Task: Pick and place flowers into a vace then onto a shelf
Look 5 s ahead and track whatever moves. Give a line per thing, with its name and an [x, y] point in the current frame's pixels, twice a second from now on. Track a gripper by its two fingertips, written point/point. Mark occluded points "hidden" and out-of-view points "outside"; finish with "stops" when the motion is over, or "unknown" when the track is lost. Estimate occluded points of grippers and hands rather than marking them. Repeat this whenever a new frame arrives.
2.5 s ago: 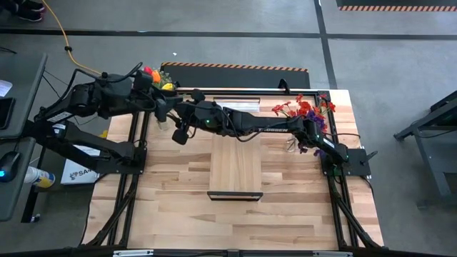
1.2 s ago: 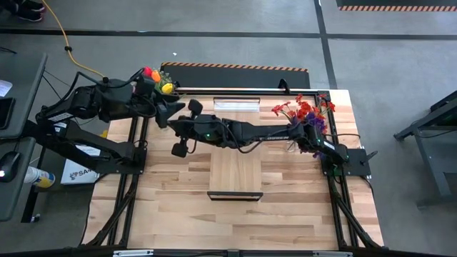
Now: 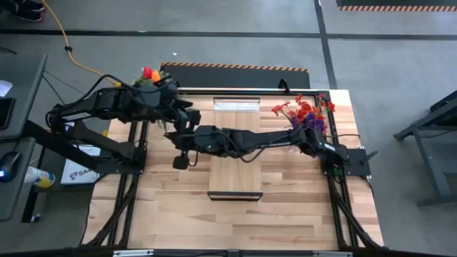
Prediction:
pink tulip: [159, 119] [160, 121] [162, 125] [160, 131] [158, 138] [157, 147] [158, 148] [161, 138] [162, 120] [160, 105] [161, 104]
robot's left gripper: [193, 107]/[200, 114] [193, 108]/[200, 116] [195, 111]/[201, 120] [203, 112]/[207, 122] [203, 110]/[206, 120] [188, 89]/[191, 100] [159, 76]/[161, 86] [147, 88]/[145, 99] [151, 106]/[147, 117] [158, 109]/[155, 121] [174, 114]/[171, 126]
robot's right gripper: [164, 133]/[164, 133] [166, 137]/[166, 137] [166, 146]/[166, 146] [165, 147]/[165, 147] [167, 158]/[167, 158] [170, 168]/[170, 168] [171, 173]/[171, 173] [171, 160]/[171, 160] [168, 141]/[168, 141] [163, 132]/[163, 132] [163, 130]/[163, 130]

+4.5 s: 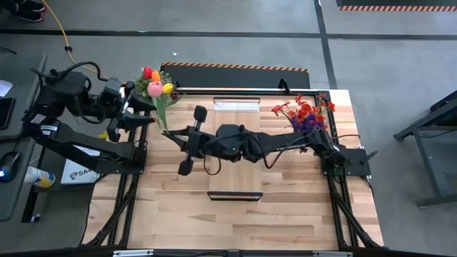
pink tulip: [160, 105] [161, 104] [161, 102] [161, 101] [161, 99] [161, 100] [160, 104] [158, 108] [154, 106] [148, 98] [151, 95]
robot's left gripper: [160, 110]/[156, 121] [174, 115]/[171, 126] [161, 113]/[157, 125] [172, 117]/[169, 128] [172, 113]/[168, 125] [170, 108]/[166, 120] [167, 107]/[166, 112] [165, 111]/[165, 111] [160, 107]/[160, 107] [153, 99]/[154, 99] [155, 98]/[155, 98]
robot's right gripper: [163, 132]/[163, 132] [163, 130]/[163, 130] [163, 127]/[163, 127] [163, 125]/[163, 125] [163, 126]/[163, 126] [163, 127]/[163, 127] [163, 128]/[163, 128] [163, 129]/[163, 129] [162, 133]/[163, 129] [170, 141]/[175, 126] [175, 134]/[182, 119]

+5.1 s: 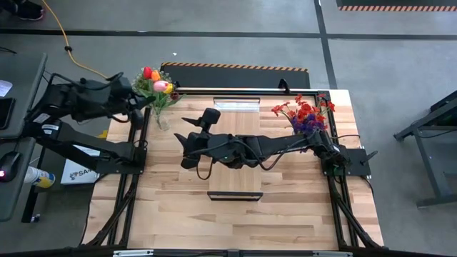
robot's left gripper: [155, 98]/[155, 98] [158, 95]/[158, 95] [164, 96]/[165, 97] [153, 94]/[154, 94] [152, 97]/[152, 97] [152, 98]/[152, 99] [152, 100]/[153, 100] [153, 105]/[153, 105] [150, 105]/[157, 108] [147, 103]/[157, 109] [143, 101]/[152, 107]

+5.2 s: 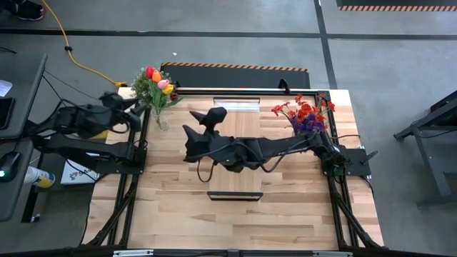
robot's left gripper: [139, 99]/[147, 106] [140, 105]/[147, 112] [141, 106]/[147, 113] [141, 106]/[147, 113] [141, 107]/[147, 113] [141, 108]/[148, 113] stops
robot's right gripper: [184, 125]/[190, 112] [209, 106]/[216, 96] [253, 76]/[266, 63] [318, 43]/[337, 31] [349, 48]/[368, 37] [343, 85]/[355, 75] [335, 133]/[340, 124] [326, 157]/[331, 150] [325, 152]/[328, 147] [329, 145]/[332, 140] [326, 151]/[329, 145]

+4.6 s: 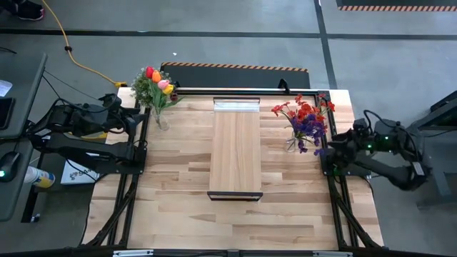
robot's right gripper: [328, 144]/[331, 138] [326, 153]/[328, 147] [323, 157]/[326, 150] [333, 166]/[337, 156] [335, 167]/[340, 156] [329, 159]/[332, 150] [326, 152]/[331, 145] [321, 149]/[326, 144] [316, 151]/[320, 147] [315, 151]/[319, 146] [316, 147]/[321, 143]

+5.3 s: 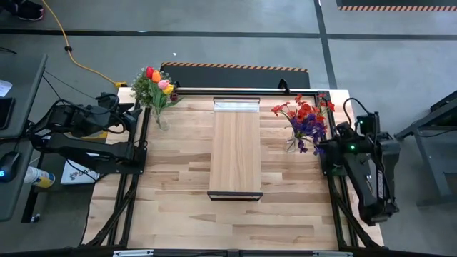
robot's right gripper: [315, 145]/[319, 142] [313, 147]/[317, 145] [314, 152]/[316, 149] [320, 148]/[322, 144] [345, 114]/[353, 109] [361, 74]/[370, 69] [344, 60]/[353, 55] [327, 48]/[335, 42] [323, 55]/[330, 47] [358, 79]/[363, 73] [363, 90]/[363, 88]

